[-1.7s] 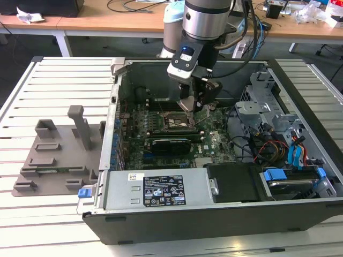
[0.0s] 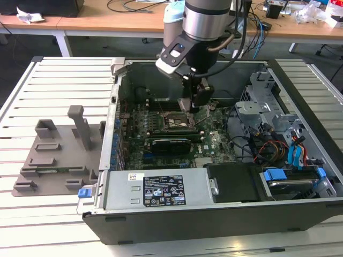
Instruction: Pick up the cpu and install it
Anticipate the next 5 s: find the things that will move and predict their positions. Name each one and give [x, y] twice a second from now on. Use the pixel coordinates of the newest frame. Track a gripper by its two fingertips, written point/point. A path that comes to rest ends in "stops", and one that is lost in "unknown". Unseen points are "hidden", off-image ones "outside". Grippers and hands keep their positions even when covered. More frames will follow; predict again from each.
square silver CPU: [188, 104] [188, 105] [188, 105] [188, 105] [188, 107] [188, 108] [187, 109] [186, 107] [185, 107] [185, 108] [183, 110]

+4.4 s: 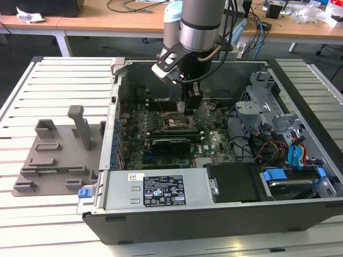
square silver CPU: [185, 108] [184, 109] [182, 111] [181, 113] [180, 114] [179, 116] [178, 118] stops
gripper: [187, 114]/[185, 103] [187, 115]/[184, 104] [187, 117]/[184, 105] [185, 118]/[183, 106] [180, 120]/[178, 109] [179, 124]/[177, 113] [178, 126]/[176, 115] stops

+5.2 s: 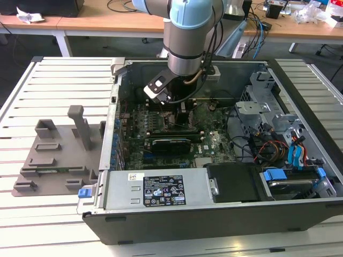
gripper: [178, 127]/[176, 116] [178, 128]/[176, 115] [178, 128]/[176, 115] [178, 127]/[176, 114] [178, 123]/[176, 112] [178, 118]/[177, 114] [178, 114]/[178, 113] [178, 111]/[178, 111] [178, 109]/[178, 109] [179, 107]/[179, 107] [179, 104]/[179, 104]

